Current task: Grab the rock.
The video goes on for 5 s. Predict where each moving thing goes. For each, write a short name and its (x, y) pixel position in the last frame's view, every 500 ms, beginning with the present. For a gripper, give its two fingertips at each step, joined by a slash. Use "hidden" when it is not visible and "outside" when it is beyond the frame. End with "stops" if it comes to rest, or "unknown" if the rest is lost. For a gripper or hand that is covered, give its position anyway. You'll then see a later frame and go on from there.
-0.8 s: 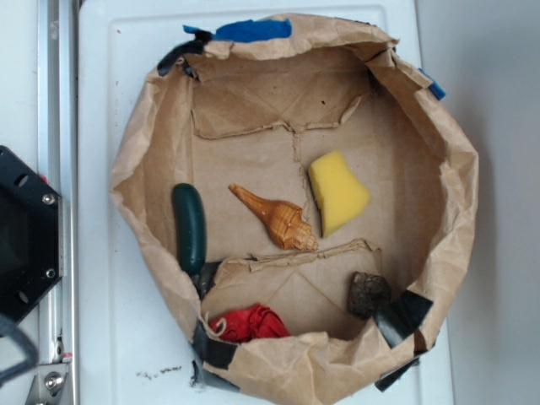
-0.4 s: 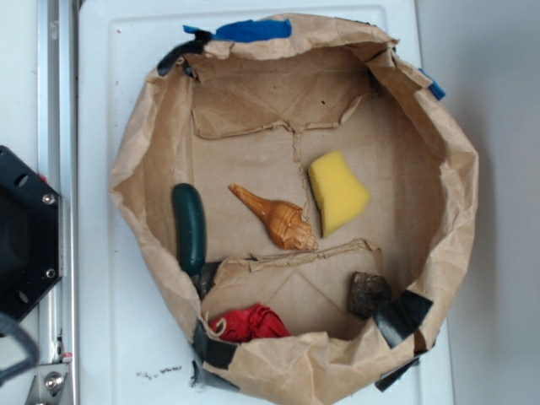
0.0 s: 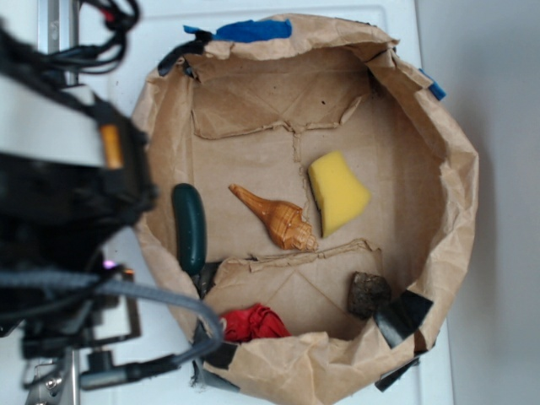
black robot gripper: (105, 196)/(84, 240) (225, 164)/(198, 214) (249, 159)/(218, 211) (299, 149)/(273, 198) (325, 182)/(302, 229) (347, 229)/(325, 272) (365, 264)/(343, 303) (375, 274)/(353, 313) (378, 276)/(357, 314) stops

